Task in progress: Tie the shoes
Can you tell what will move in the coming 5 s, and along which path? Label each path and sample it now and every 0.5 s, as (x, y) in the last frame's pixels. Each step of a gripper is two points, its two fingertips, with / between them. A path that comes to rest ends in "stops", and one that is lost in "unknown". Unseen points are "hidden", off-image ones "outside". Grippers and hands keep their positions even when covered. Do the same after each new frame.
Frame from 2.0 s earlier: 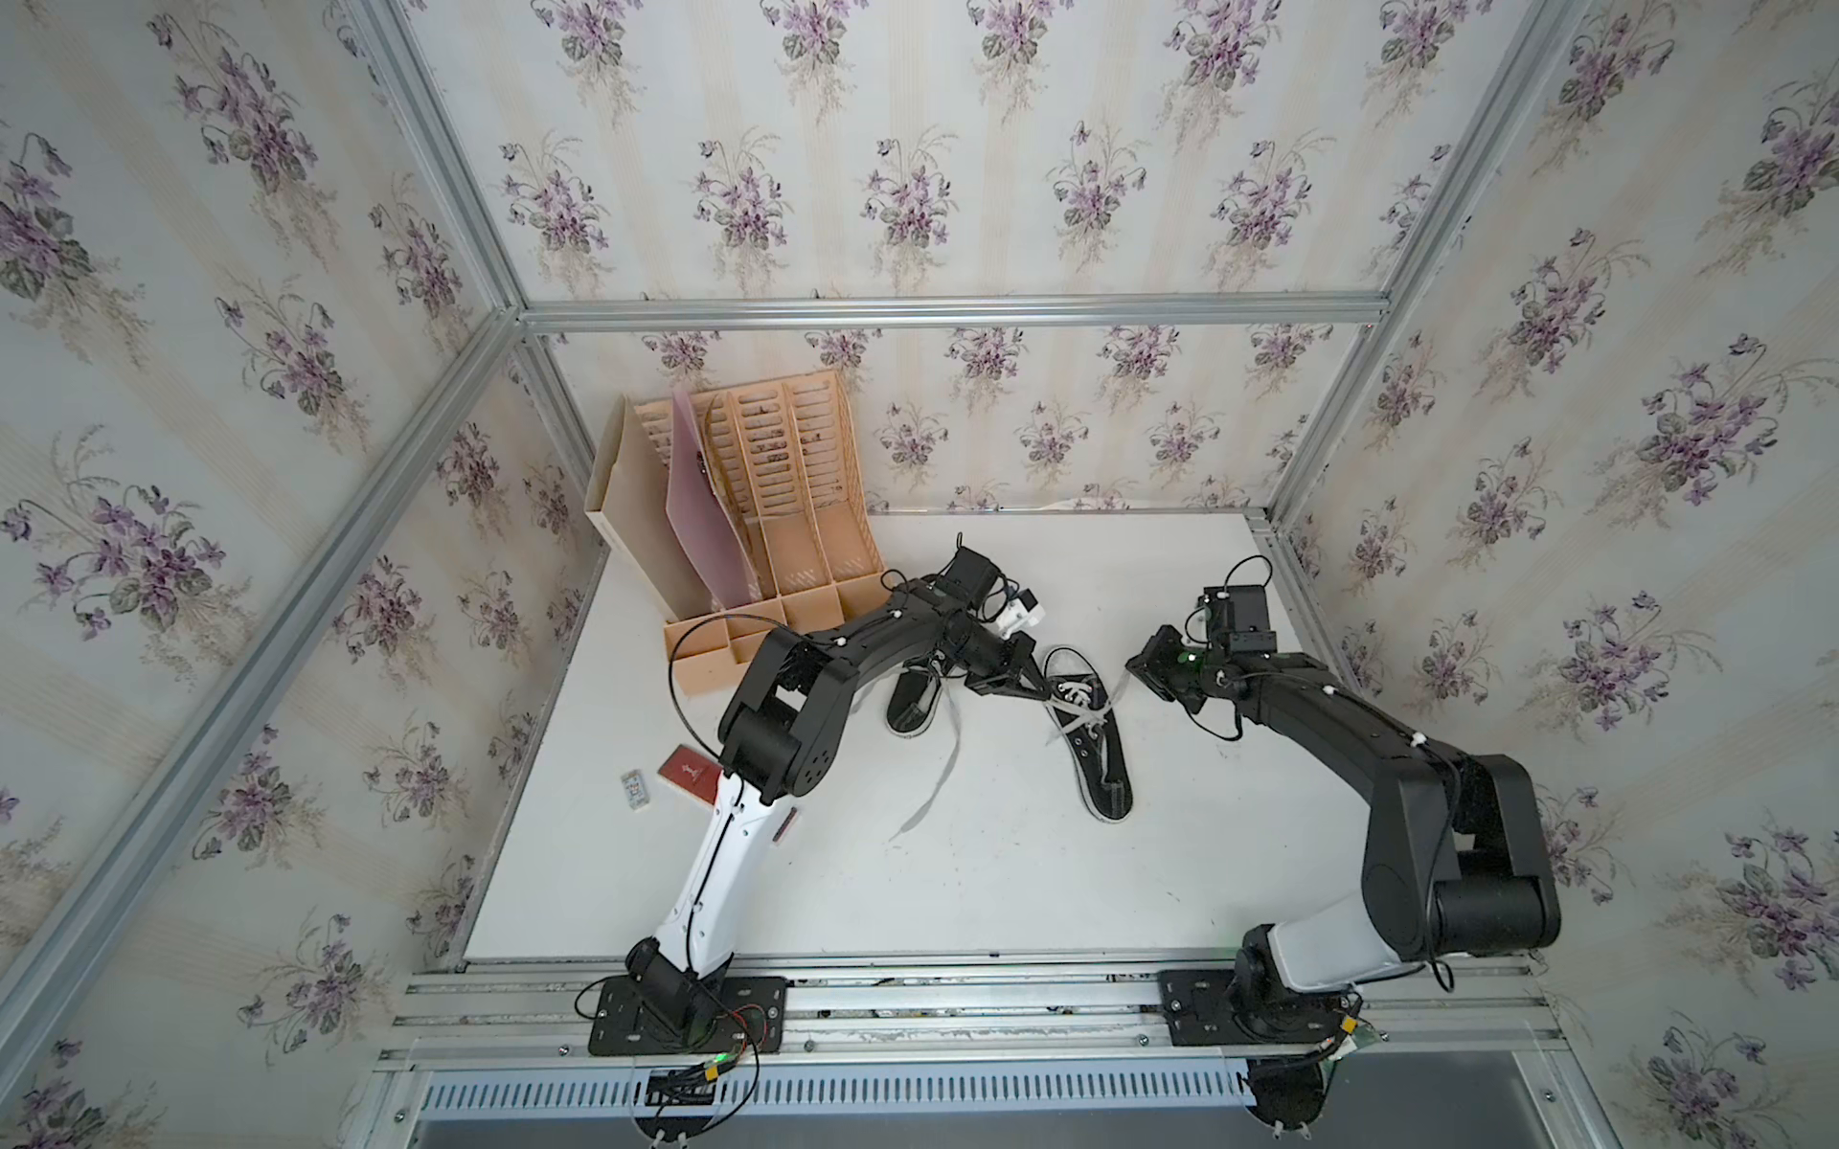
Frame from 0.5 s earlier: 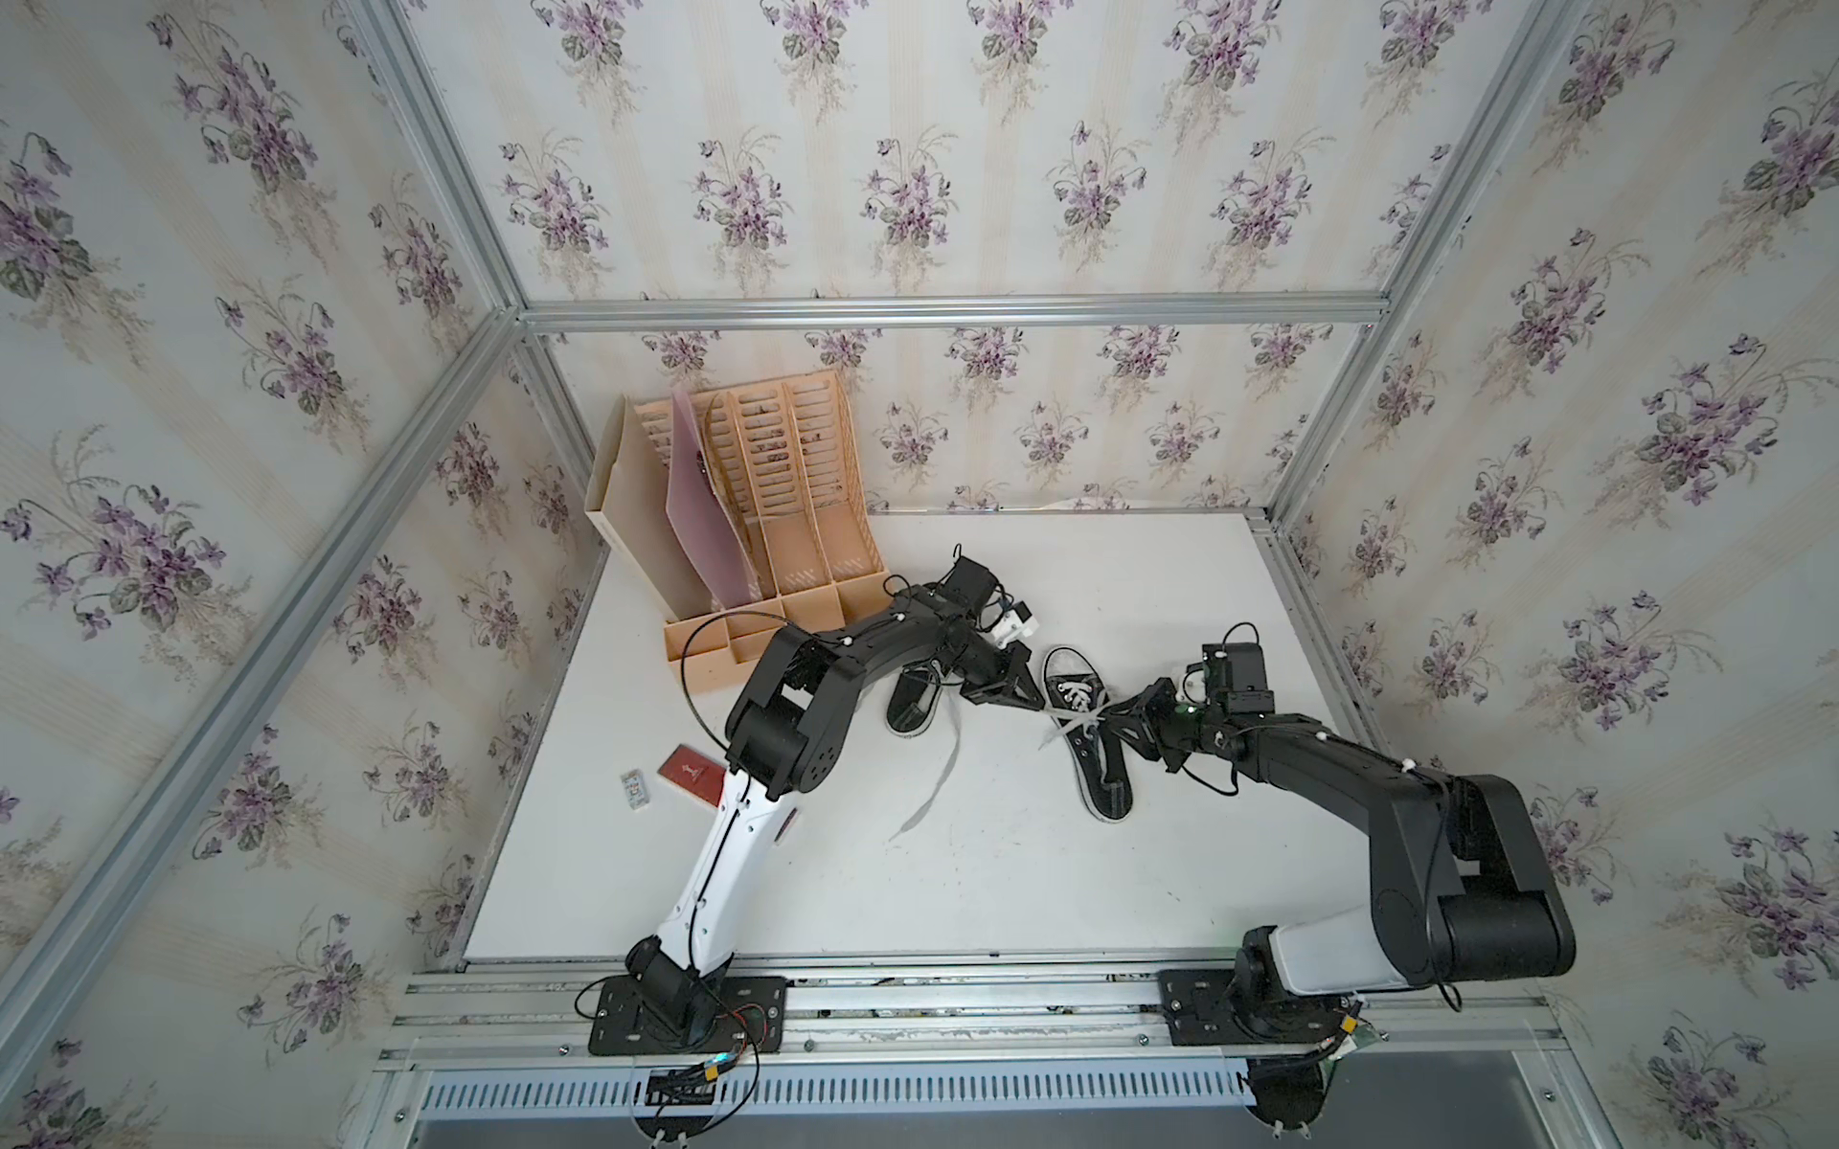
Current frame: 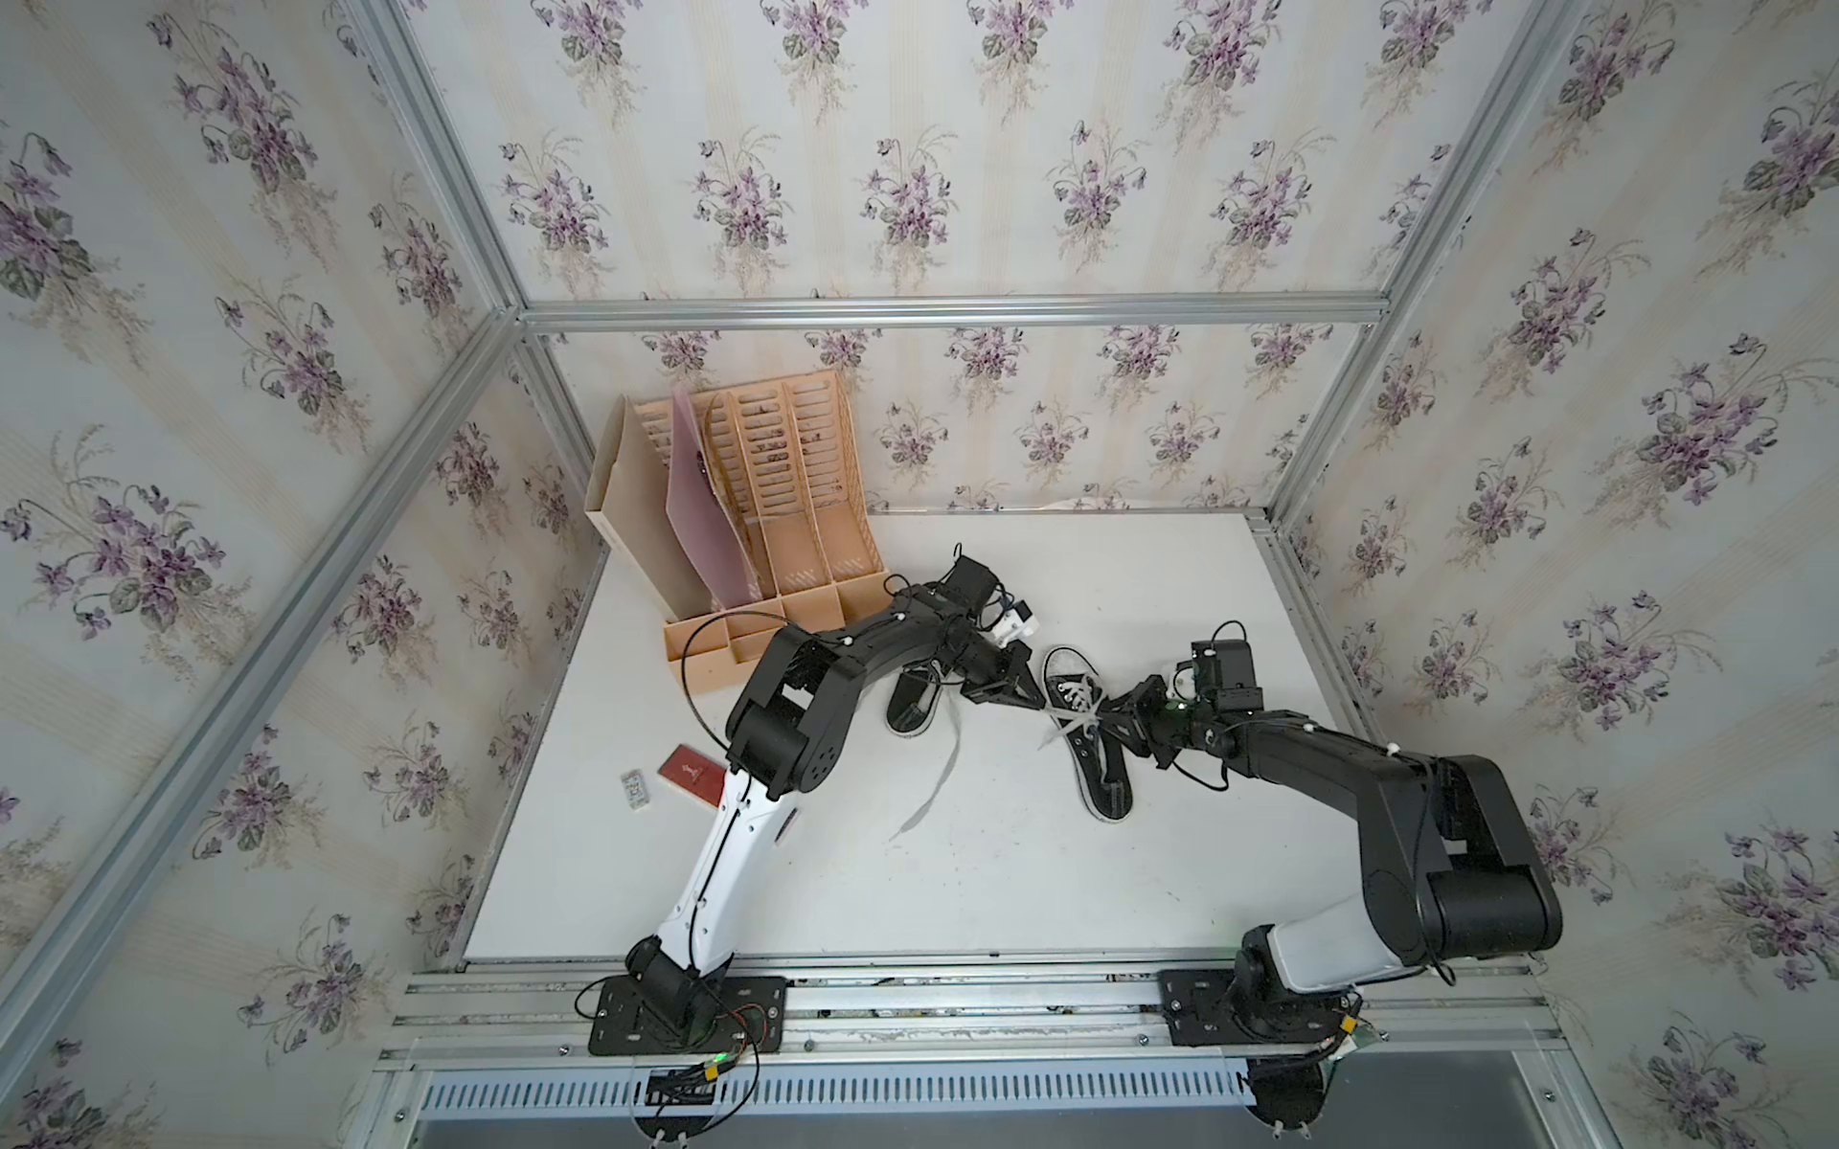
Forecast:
robot's left gripper: (1042, 704)/(1043, 703) (1038, 704)/(1050, 700) (1043, 701)/(1067, 694) (1054, 698)/(1079, 692) (1066, 700)/(1091, 695) (1083, 703)/(1105, 700) (1093, 697)/(1114, 698) (1101, 704)/(1117, 707) (1104, 704)/(1105, 704) stops
robot's right gripper: (1096, 710)/(1102, 722) (1099, 709)/(1100, 711) (1119, 719)/(1121, 721) (1140, 730)/(1141, 732) (1158, 738)/(1160, 739) (1159, 744)/(1160, 746) (1154, 746)/(1155, 747) (1150, 745)/(1151, 747) (1169, 716)/(1190, 745) (1142, 698)/(1160, 734) (1124, 703)/(1140, 736)

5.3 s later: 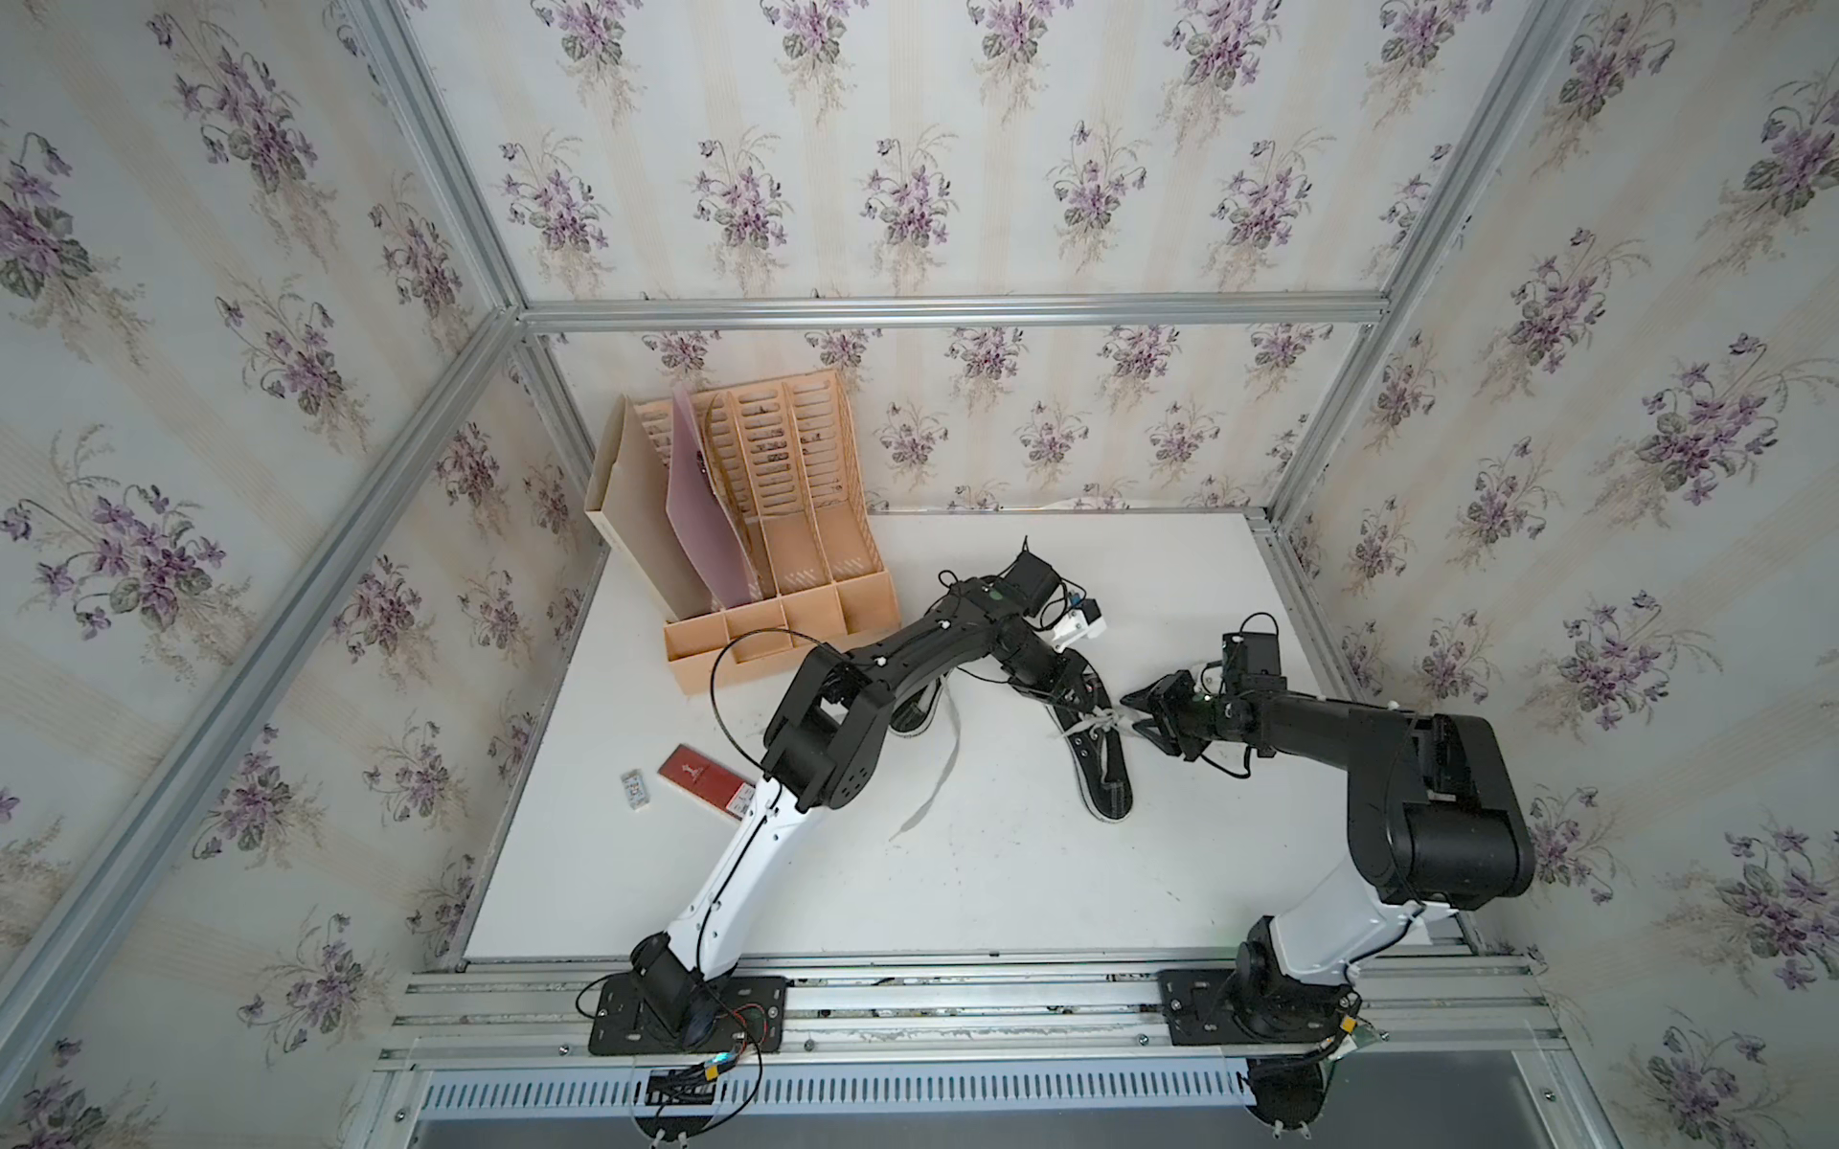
robot's left gripper: (1091, 707)/(1091, 707) (1070, 703)/(1071, 703) (1054, 708)/(1055, 708) (1044, 705)/(1045, 705) (1036, 698)/(1056, 702) (1051, 693)/(1068, 700) (1068, 714)/(1084, 723) (1074, 721)/(1090, 729) (1078, 729)/(1078, 729) (1064, 727)/(1064, 727) (1035, 719)/(1037, 720)
robot's right gripper: (1124, 701)/(1135, 726) (1144, 676)/(1145, 678) (1165, 680)/(1166, 681) (1171, 688)/(1172, 689) (1158, 676)/(1162, 680) (1161, 651)/(1185, 672) (1110, 680)/(1134, 697) (1087, 692)/(1110, 709) (1089, 707)/(1104, 717) stops

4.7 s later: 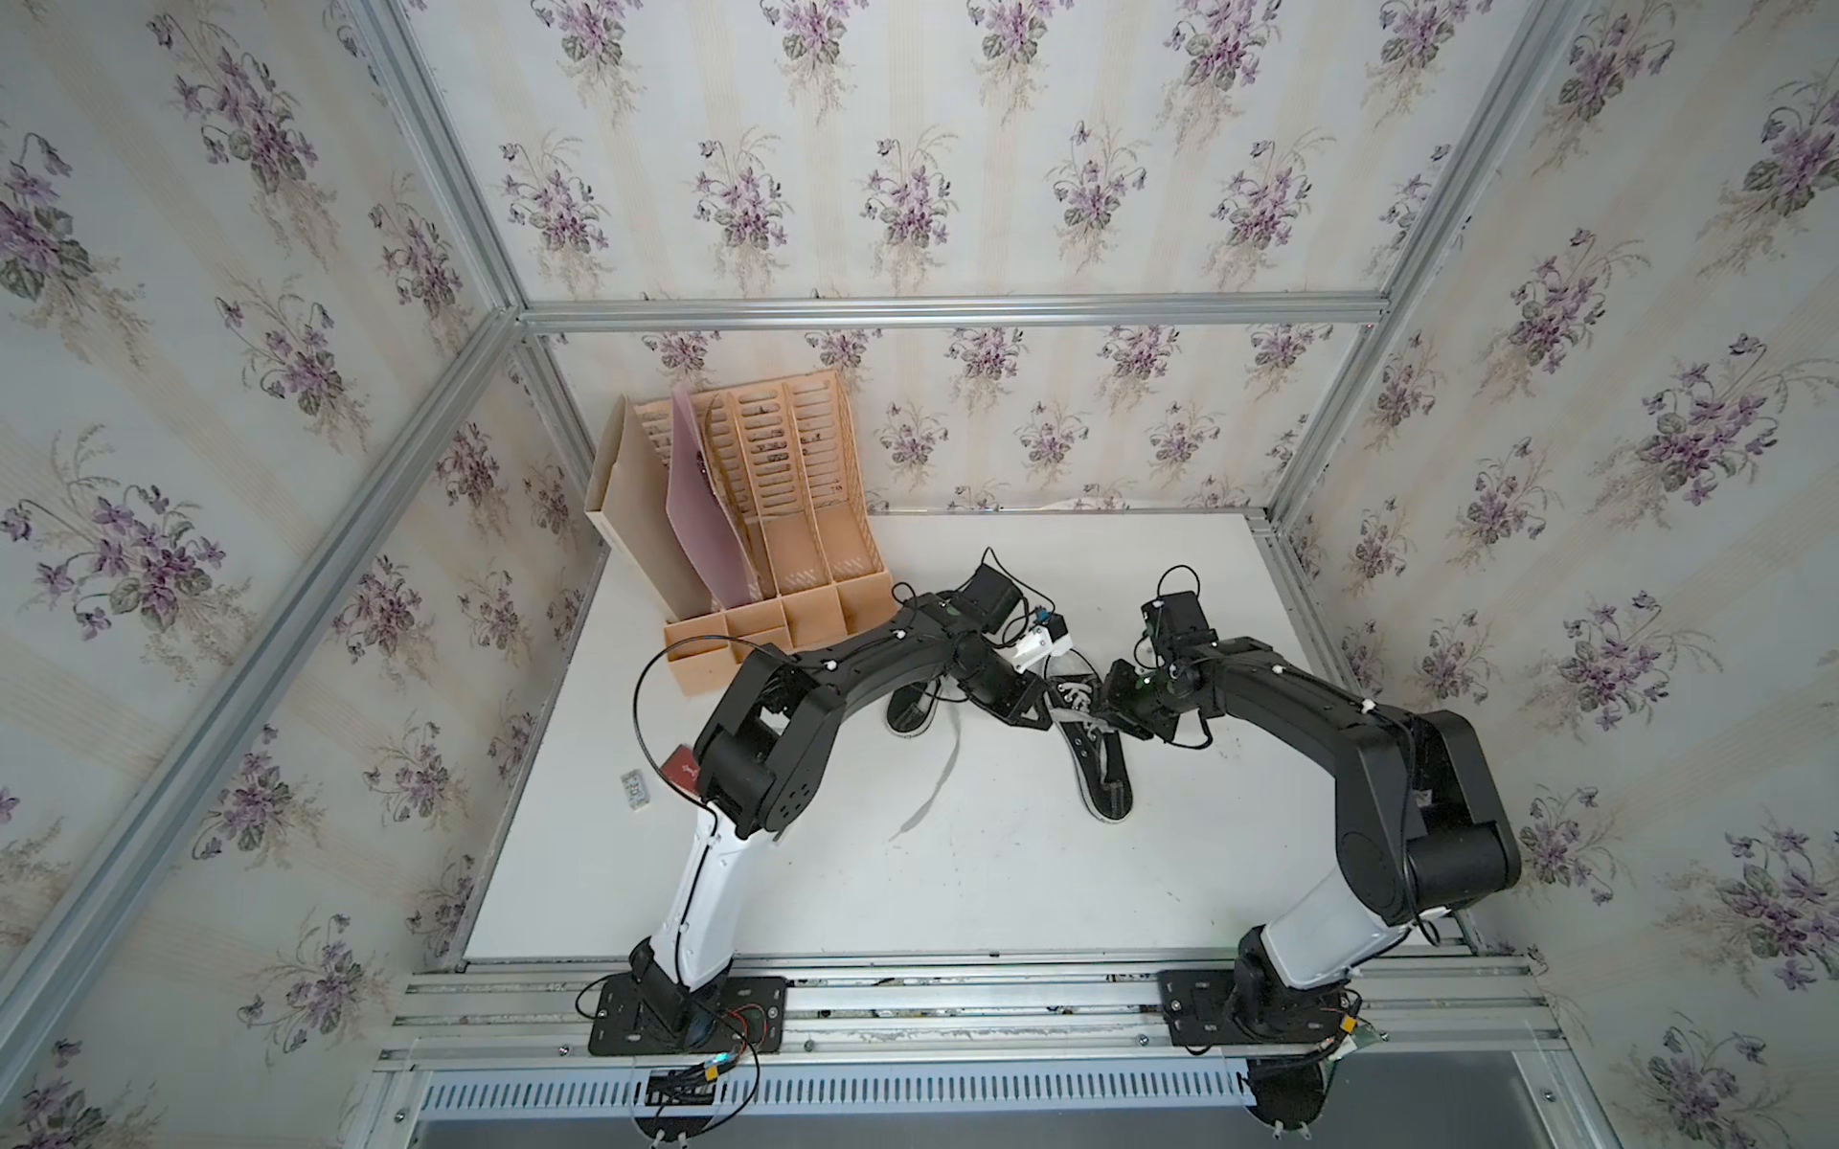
black canvas sneaker: (931, 664) (931, 664) (931, 664) (931, 664) (931, 664) (918, 681) (925, 717) (934, 741) stops
robot's left gripper: (1049, 725)/(1049, 725) (1022, 697)/(1043, 708) (916, 691)/(947, 702) (900, 702)/(931, 714) (903, 705)/(905, 705) (895, 709)/(897, 709) (898, 778)/(901, 779) (923, 762)/(956, 768) (781, 681)/(829, 670) (696, 693)/(746, 667) (657, 719)/(706, 678)
robot's right gripper: (1091, 712)/(1105, 721) (1087, 688)/(1113, 703) (1042, 660)/(1078, 667) (952, 711)/(990, 706) (929, 771)/(967, 761) (962, 768)/(964, 768) (1028, 743)/(1030, 742) (1021, 724)/(1056, 717) (962, 661)/(1009, 645) (965, 596)/(1018, 578) (825, 713)/(864, 676)

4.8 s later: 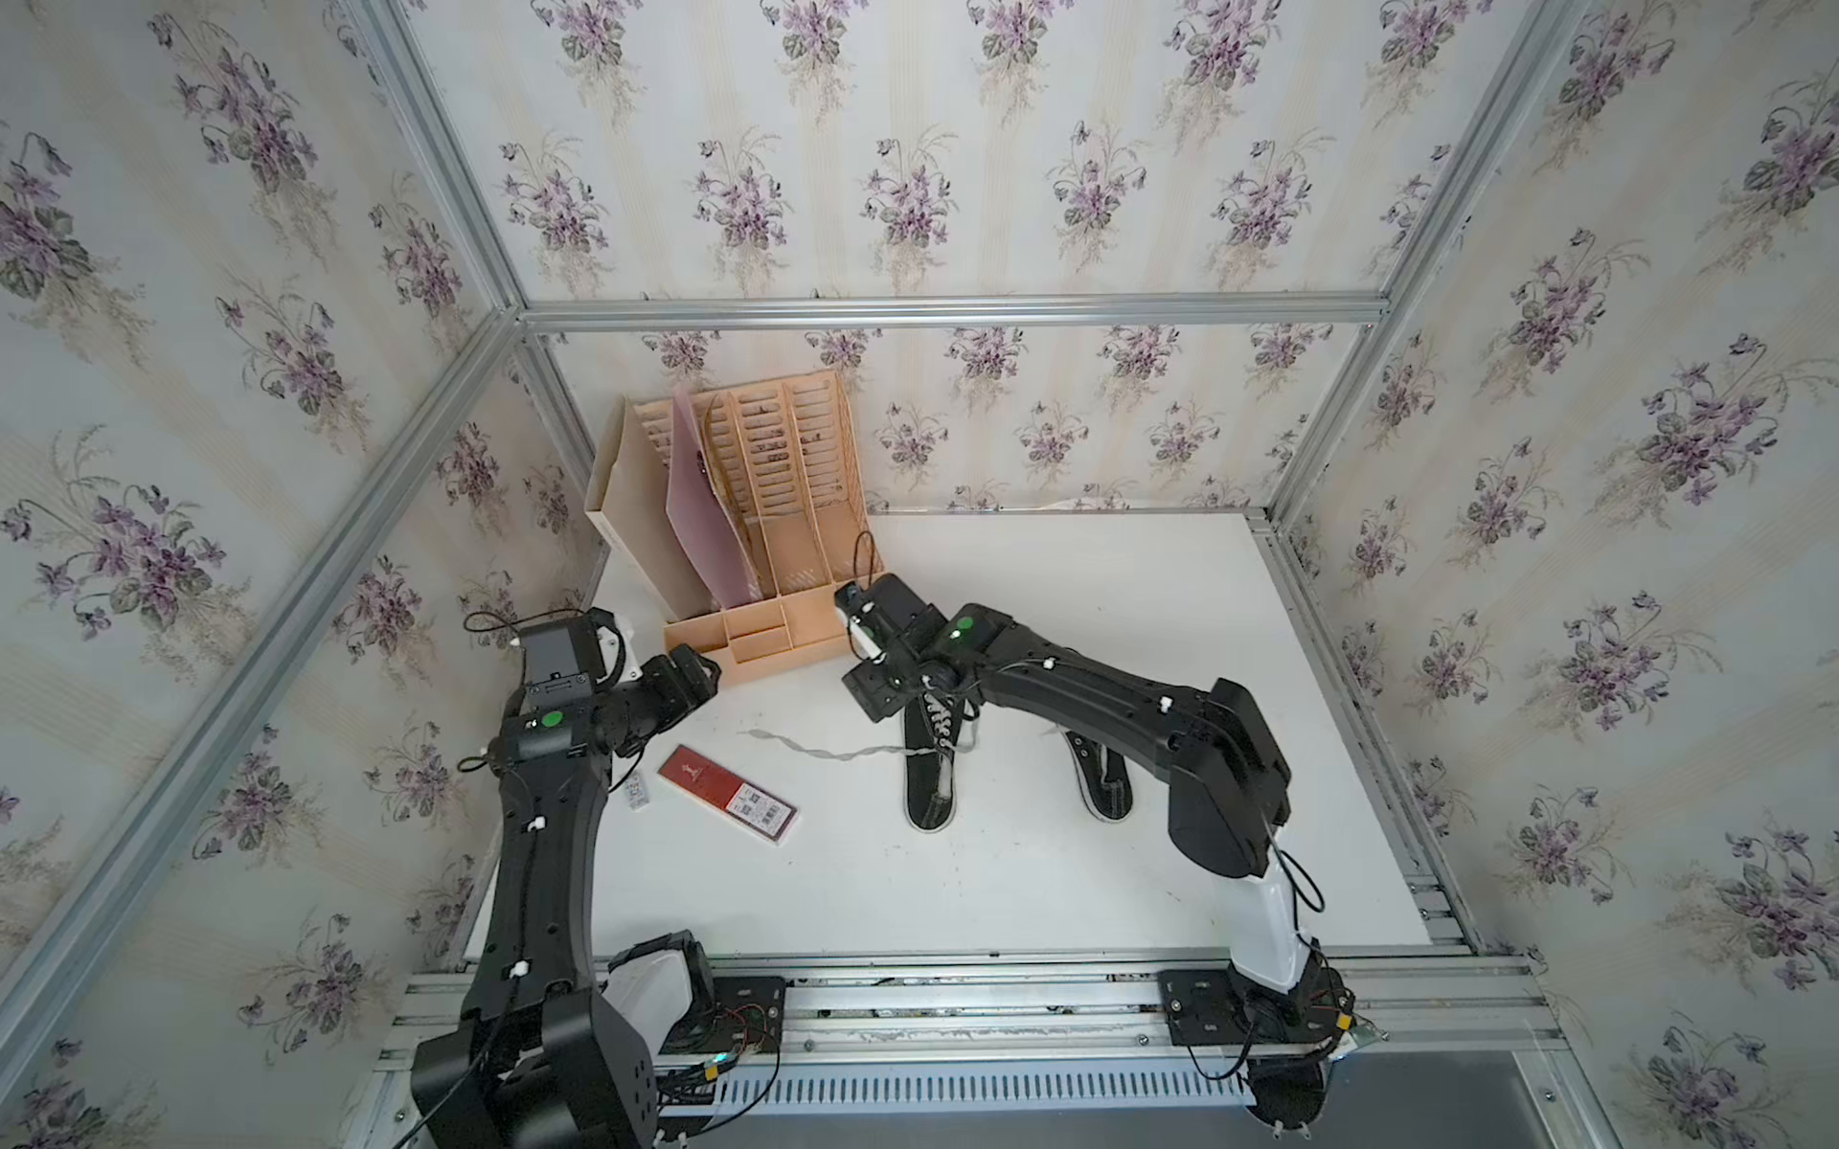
white shoelace: (911, 724) (911, 724) (918, 718) (945, 695) (948, 698) (948, 701) (948, 704) (948, 709) stops
robot's left gripper: (666, 708)/(716, 670) (659, 730)/(707, 688) (671, 724)/(717, 683) (781, 686)/(820, 673) (900, 684)/(931, 683) (944, 668)/(955, 667) (945, 676)/(947, 675) (933, 678)/(940, 674) (932, 676)/(939, 673) (940, 685)/(947, 683) (948, 697)/(956, 696)
robot's right gripper: (860, 689)/(903, 654) (790, 747)/(822, 708) (803, 737)/(804, 737) (894, 592)/(895, 592) (908, 597)/(910, 597) (936, 597)/(937, 597) (953, 594)/(980, 601) (976, 658)/(1000, 659) (984, 686)/(990, 686) (959, 646)/(960, 647) (936, 642)/(937, 642)

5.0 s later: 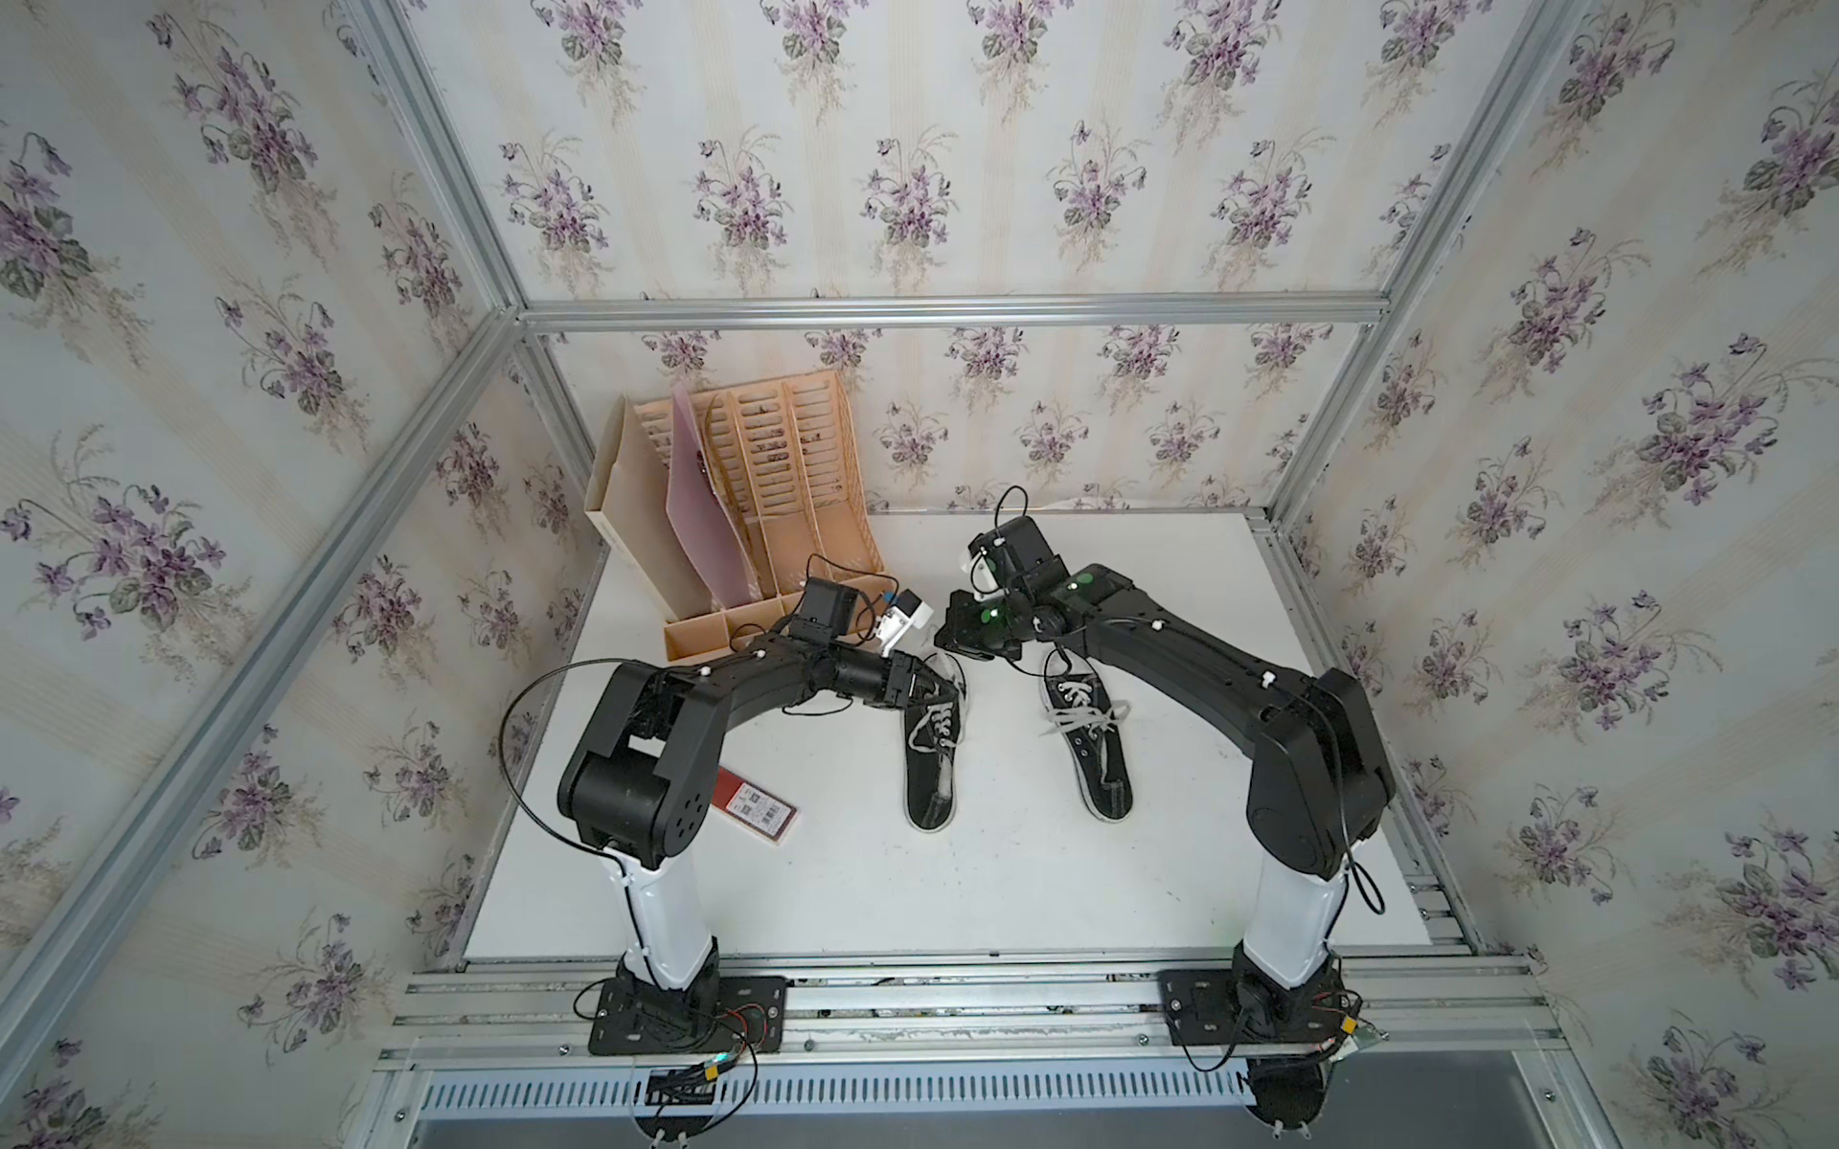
robot's right gripper: (936, 642)/(937, 642) (928, 640)/(929, 641) (945, 628)/(949, 629) (997, 622)/(1018, 620) (952, 666)/(963, 658) (937, 669)/(948, 660) (924, 665)/(936, 655) (921, 664)/(934, 652) (959, 648)/(960, 648) (987, 677)/(989, 677) (994, 706)/(1006, 700)

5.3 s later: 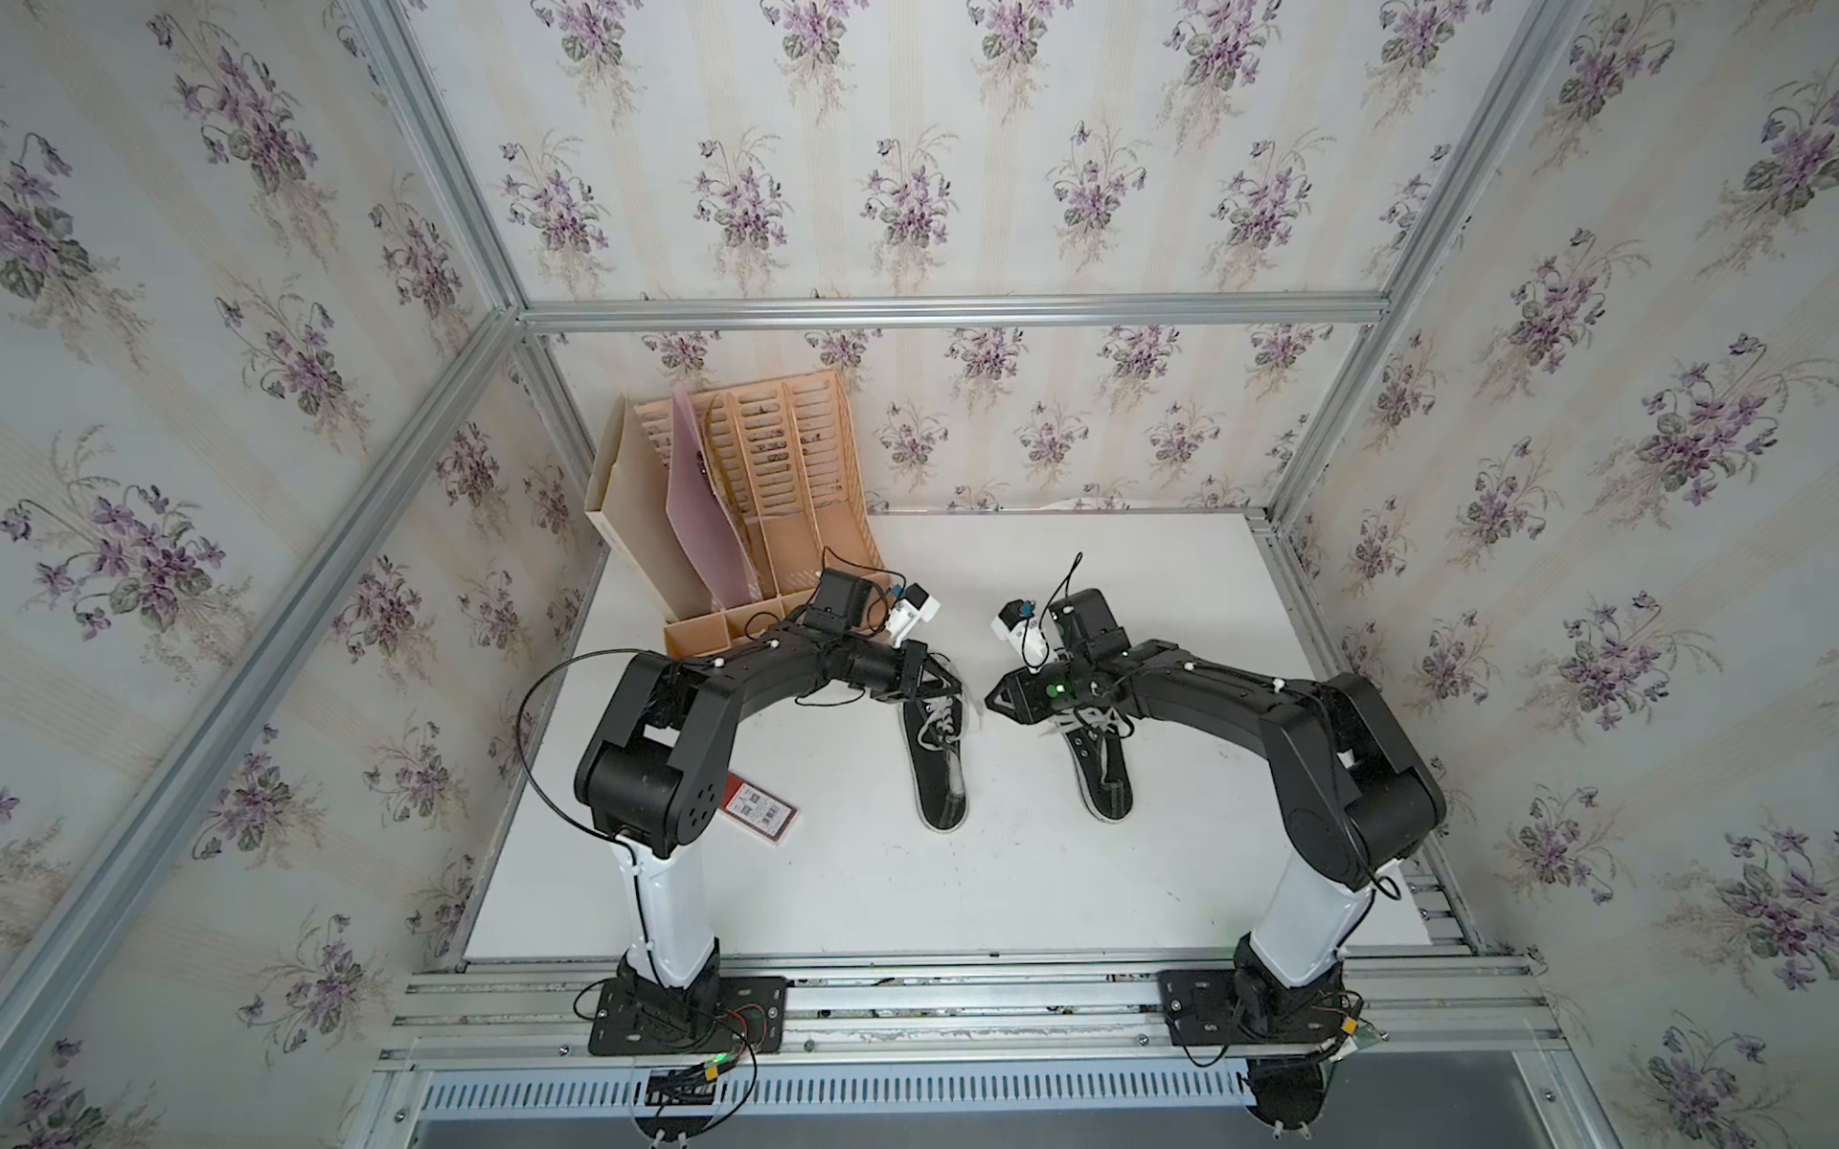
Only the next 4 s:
robot's right gripper: (987, 702)/(1002, 696) (961, 689)/(976, 681) (966, 687)/(966, 687) (981, 687)/(982, 687) (989, 718)/(1000, 713) (967, 702)/(980, 695) (967, 703)/(969, 701) (975, 691)/(976, 690) (946, 672)/(947, 671)

